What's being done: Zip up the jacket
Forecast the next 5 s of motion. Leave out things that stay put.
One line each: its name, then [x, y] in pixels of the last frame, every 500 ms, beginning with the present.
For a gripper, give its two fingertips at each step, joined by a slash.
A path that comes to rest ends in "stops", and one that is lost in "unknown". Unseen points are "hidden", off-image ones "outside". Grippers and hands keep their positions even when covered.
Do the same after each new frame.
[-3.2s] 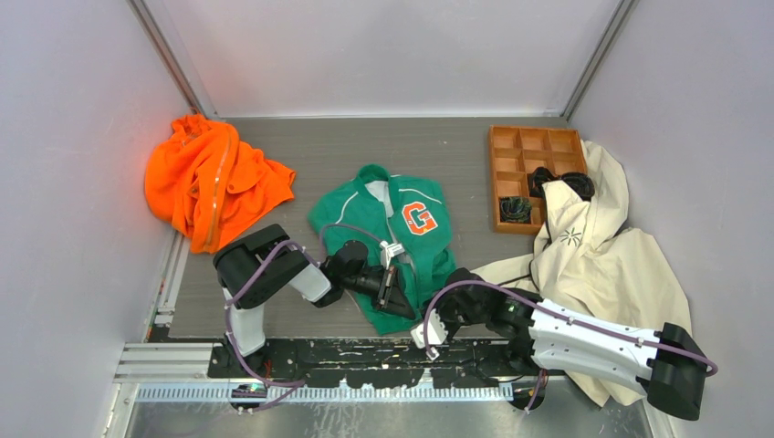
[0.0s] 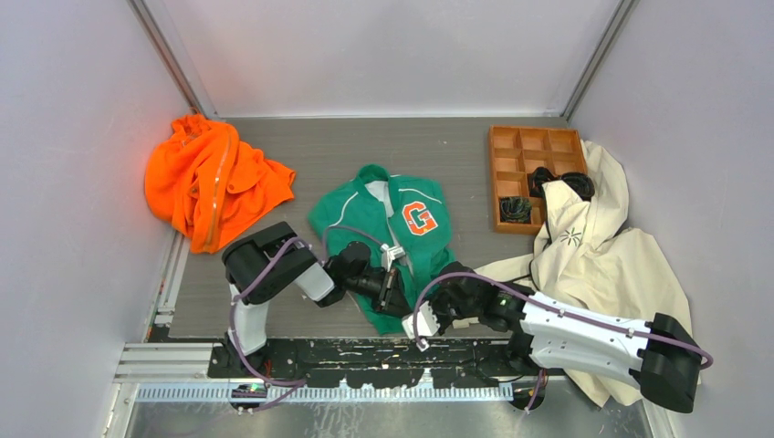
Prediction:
robot's left gripper: [413, 319]/[414, 319] [414, 320]/[414, 320] [413, 314]/[414, 314] [404, 304]/[410, 306] [383, 289]/[390, 297] [389, 313]/[394, 333] [409, 305]/[416, 324] [415, 306]/[421, 323] [413, 301]/[419, 314] [415, 305]/[416, 306] [412, 302]/[413, 303]

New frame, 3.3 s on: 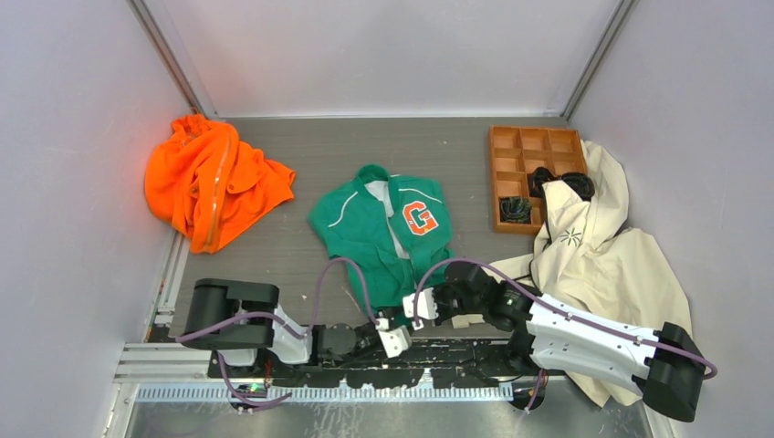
robot's left gripper: [413, 305]/[420, 321] [414, 304]/[420, 317] [415, 304]/[416, 307] [414, 304]/[415, 305] [410, 300]/[410, 301] [410, 298]/[411, 299] [411, 294]/[412, 295] [406, 291]/[407, 292] [409, 287]/[410, 288] [402, 292]/[402, 293] [398, 297]/[400, 304]
robot's right gripper: [423, 297]/[423, 297] [422, 296]/[422, 296] [421, 297]/[421, 297] [421, 293]/[421, 293] [420, 288]/[420, 288] [412, 284]/[412, 284] [414, 284]/[414, 284] [413, 284]/[413, 284] [404, 272]/[404, 272] [410, 280]/[410, 280] [406, 279]/[406, 279]

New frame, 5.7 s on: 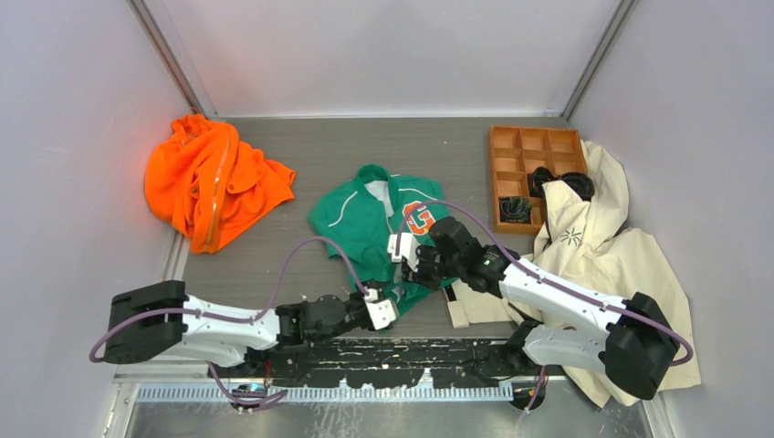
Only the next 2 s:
robot's left gripper: [390, 281]/[398, 303] [396, 279]/[400, 289] [400, 284]/[401, 285] [398, 273]/[398, 274] [394, 273]/[395, 274]
robot's right gripper: [405, 277]/[405, 277] [405, 277]/[405, 277] [405, 277]/[405, 277] [403, 269]/[403, 269] [390, 258]/[390, 258]

